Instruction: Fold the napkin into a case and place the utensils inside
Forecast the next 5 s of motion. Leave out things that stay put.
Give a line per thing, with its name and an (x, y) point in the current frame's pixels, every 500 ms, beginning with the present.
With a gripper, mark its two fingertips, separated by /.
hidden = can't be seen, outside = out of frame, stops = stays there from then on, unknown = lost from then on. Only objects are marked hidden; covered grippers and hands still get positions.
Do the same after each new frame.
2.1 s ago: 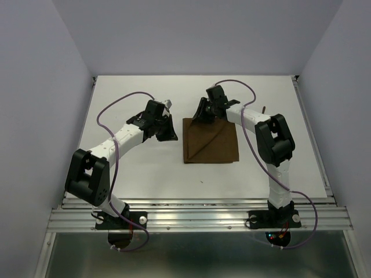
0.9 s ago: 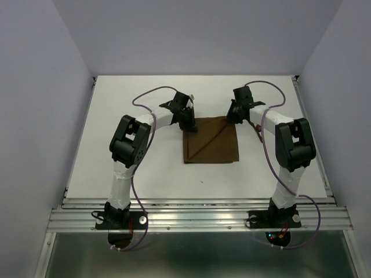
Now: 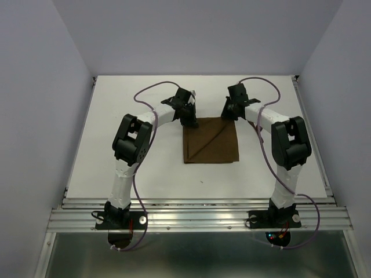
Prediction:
robot's right gripper: (223, 117)/(223, 117) (226, 119)/(226, 119) (231, 114)/(231, 114) (230, 120)/(230, 120) (213, 125)/(213, 125) (195, 145)/(195, 145) (192, 152)/(192, 152) (190, 155)/(190, 155) (197, 150)/(197, 150) (211, 134)/(211, 134) (220, 125)/(220, 125)

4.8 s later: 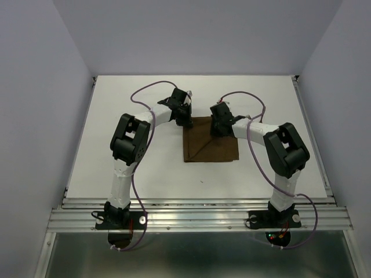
robot's left gripper: (193, 126)/(193, 126) (193, 126)/(193, 126) (193, 126)/(193, 126) (191, 125)/(191, 125) (191, 125)/(191, 125) (191, 154)/(191, 154) (190, 158)/(190, 158) (189, 154)/(189, 154) (188, 160)/(188, 160) (192, 148)/(192, 148) (189, 159)/(189, 159)
robot's right gripper: (213, 133)/(213, 133) (227, 121)/(227, 121) (231, 116)/(231, 116) (232, 118)/(232, 118) (233, 116)/(235, 117) (234, 123)/(236, 124) (234, 125)/(236, 125) (234, 122)/(236, 123) (234, 122)/(236, 123) (229, 121)/(229, 121) (228, 122)/(228, 122)

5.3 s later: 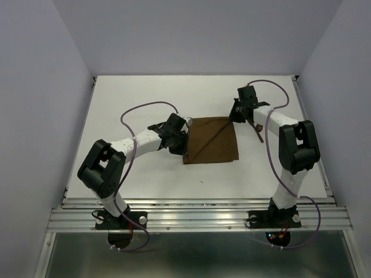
robot's left gripper: (187, 155)/(187, 155) (188, 141)/(188, 141) (190, 156)/(190, 156) (188, 159)/(188, 159) (187, 159)/(187, 159) (187, 152)/(187, 152) (187, 149)/(187, 149) (178, 131)/(178, 131) (169, 130)/(169, 130) (172, 133)/(184, 131) (176, 135)/(188, 133)
robot's right gripper: (230, 118)/(230, 118) (227, 116)/(227, 116) (224, 121)/(224, 121) (226, 123)/(226, 123) (225, 124)/(225, 124) (224, 124)/(224, 124) (213, 136)/(213, 136) (201, 138)/(201, 138) (202, 141)/(202, 141) (206, 135)/(207, 135) (229, 132)/(231, 133)

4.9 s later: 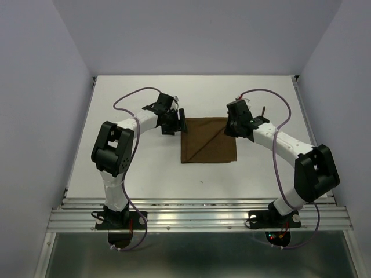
brown cloth napkin: (208, 140) (214, 142) (218, 143) stops
robot's left gripper: (175, 134)/(188, 132) (181, 136)/(191, 134) (191, 145)/(200, 144) (173, 133)/(182, 129) (172, 135)/(181, 132) (173, 137)/(182, 133) (175, 137)/(183, 132) (182, 139)/(191, 133) (190, 144)/(201, 137) (191, 143)/(201, 137) (196, 142)/(202, 138)
robot's right gripper: (226, 131)/(227, 132) (230, 135)/(232, 136) (227, 136)/(228, 136) (200, 137)/(206, 137) (197, 146)/(206, 144) (197, 159)/(207, 156) (199, 162)/(208, 159) (205, 161)/(205, 161) stops

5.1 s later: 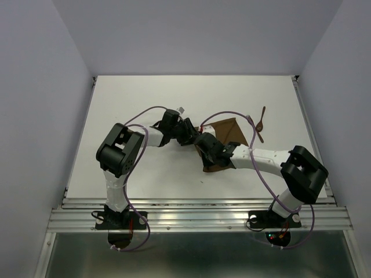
brown cloth napkin: (220, 144) (220, 145) (220, 147) (218, 149) (218, 149) (217, 149) (215, 148) (180, 138) (161, 136) (158, 141) (158, 145)
robot's left gripper: (196, 142)/(202, 138) (199, 141)/(199, 141) (198, 143)/(198, 143) (196, 144)/(196, 144) (196, 144)/(196, 144) (196, 144)/(196, 144) (195, 142)/(195, 142) (168, 125)/(168, 125) (116, 110)/(116, 110) (126, 111)/(126, 111) (177, 130)/(177, 130)
robot's right gripper: (206, 159)/(206, 159) (206, 161)/(206, 161) (201, 162)/(213, 158) (198, 162)/(211, 158) (194, 167)/(206, 161) (197, 168)/(205, 164) (201, 164)/(201, 164) (169, 149)/(169, 149) (124, 139)/(124, 139) (131, 142)/(131, 142) (179, 152)/(179, 152)

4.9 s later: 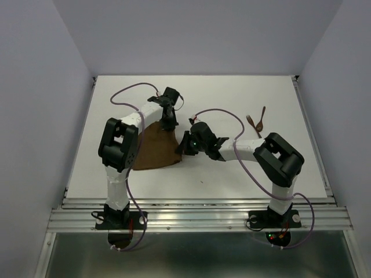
brown cloth napkin: (155, 145) (167, 141) (171, 134) (175, 129) (176, 128) (176, 127) (176, 127) (176, 127) (176, 128) (180, 131) (181, 133)
robot's left gripper: (171, 129)/(171, 129) (185, 128)/(185, 128) (188, 118)/(188, 118) (192, 118)/(195, 117) (193, 116)/(208, 114) (171, 101)/(183, 97) (150, 116)/(162, 111) (149, 121)/(161, 115) (155, 119)/(163, 115) (161, 126)/(164, 124) (159, 114)/(165, 111)
robot's right gripper: (175, 153)/(175, 153) (185, 151)/(185, 151) (186, 161)/(195, 162) (206, 151)/(217, 153) (214, 156)/(226, 159) (210, 125)/(221, 129) (194, 106)/(203, 109) (198, 110)/(200, 110) (198, 108)/(202, 110) (203, 114)/(210, 116) (206, 121)/(213, 122)

